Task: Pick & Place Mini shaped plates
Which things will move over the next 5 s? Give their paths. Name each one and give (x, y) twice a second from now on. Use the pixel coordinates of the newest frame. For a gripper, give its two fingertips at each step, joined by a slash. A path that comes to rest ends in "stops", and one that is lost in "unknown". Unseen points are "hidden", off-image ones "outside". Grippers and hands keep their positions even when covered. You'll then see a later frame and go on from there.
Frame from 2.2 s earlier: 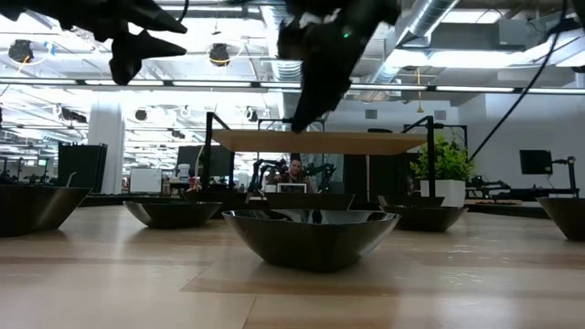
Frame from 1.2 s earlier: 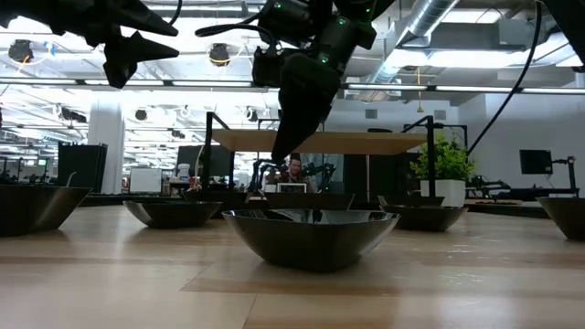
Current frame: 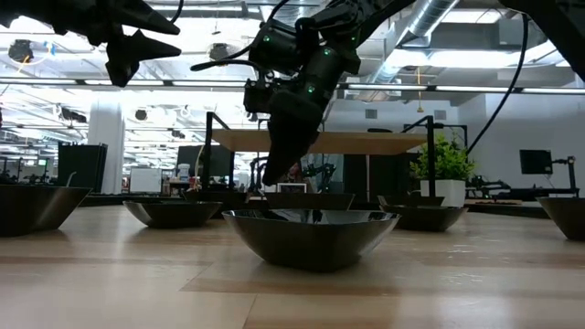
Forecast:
robot's left gripper: (180, 52)/(179, 34) (180, 52)/(179, 33) (181, 51)/(179, 32) (181, 48)/(180, 29) (182, 46)/(181, 27) (183, 44)/(181, 25) stops
robot's right gripper: (261, 185)/(263, 186) (266, 196)/(267, 196) (267, 201)/(268, 200) (267, 200)/(267, 201) (265, 200)/(265, 201) (270, 211)/(269, 211) (270, 212)/(269, 212) (274, 218)/(273, 218) stops

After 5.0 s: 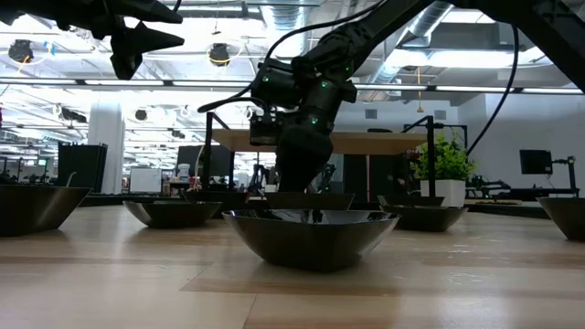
black mini spoon-shaped plate: (285, 201) (283, 200) (283, 191) (306, 150) (291, 65) (329, 53) (377, 73) (384, 83) (387, 93) (390, 106) (392, 118)
wooden shelf with black frame: (320, 162) (320, 162) (323, 160) (336, 157) stops
robot's left gripper: (184, 41)/(182, 22) (184, 41)/(182, 22) (184, 40)/(182, 21) (185, 38)/(183, 18) (185, 36)/(183, 16) (186, 34)/(183, 14) (186, 32)/(184, 12) (186, 28)/(184, 9) outside outside outside
robot's right gripper: (273, 217)/(273, 217) (279, 217)/(279, 217) (296, 195)/(296, 195) (316, 145)/(316, 145) (301, 78)/(301, 78) (347, 60)/(347, 60) (391, 74)/(391, 74) (396, 86)/(396, 86) (402, 87)/(402, 87) (397, 112)/(397, 112) (403, 118)/(403, 118)

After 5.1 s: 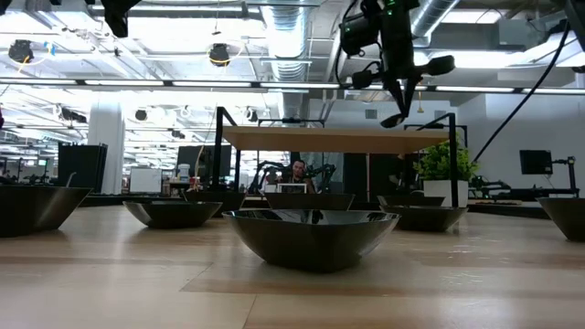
robot's right gripper: (404, 119)/(404, 119) (405, 119)/(405, 119) (402, 120)/(405, 119) (395, 113)/(401, 112) (390, 41)/(397, 43) (343, 10)/(351, 16) (284, 123)/(293, 126) (304, 158)/(312, 158) (294, 194)/(302, 194) (300, 197)/(307, 196) (306, 206)/(313, 205)

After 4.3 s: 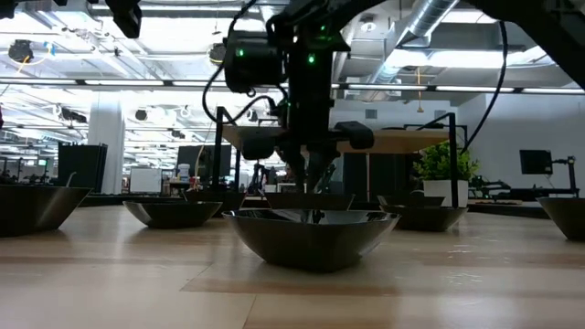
robot's right gripper: (298, 195)/(305, 194) (302, 198)/(309, 197) (306, 207)/(313, 206) (305, 207)/(312, 206) (311, 214)/(318, 213) (311, 217)/(318, 216) (318, 216)/(326, 215) (318, 189)/(325, 187) (321, 194)/(326, 192) (311, 196)/(316, 194) (317, 197)/(325, 193)

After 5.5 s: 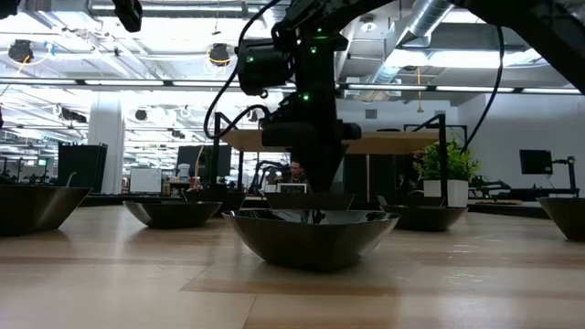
robot's right gripper: (314, 198)/(321, 195) (320, 196)/(326, 193) (338, 195)/(342, 191) (349, 173)/(353, 170) (364, 155)/(367, 153) (365, 156)/(368, 154) (370, 155)/(372, 153) (371, 155)/(373, 153) (359, 155)/(362, 155) (311, 167)/(317, 169) (323, 197)/(328, 197)

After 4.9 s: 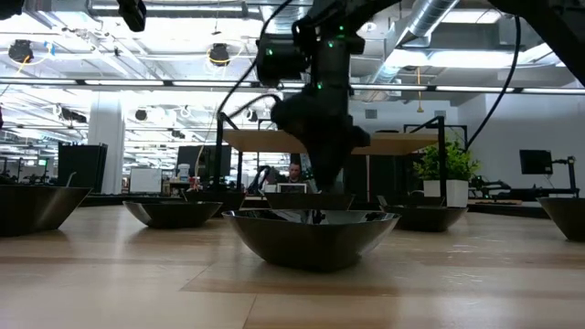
black mini teardrop plate: hidden hidden hidden hidden hidden hidden hidden hidden (322, 196) (329, 160) (323, 111)
robot's right gripper: (318, 191)/(323, 192) (314, 203)/(319, 203) (317, 203)/(322, 202) (317, 202)/(322, 202) (315, 203)/(320, 202) (321, 214)/(326, 213) (323, 214)/(325, 213) (326, 214)/(326, 214) (329, 196)/(329, 196) (345, 161)/(345, 161) (297, 81)/(297, 81)

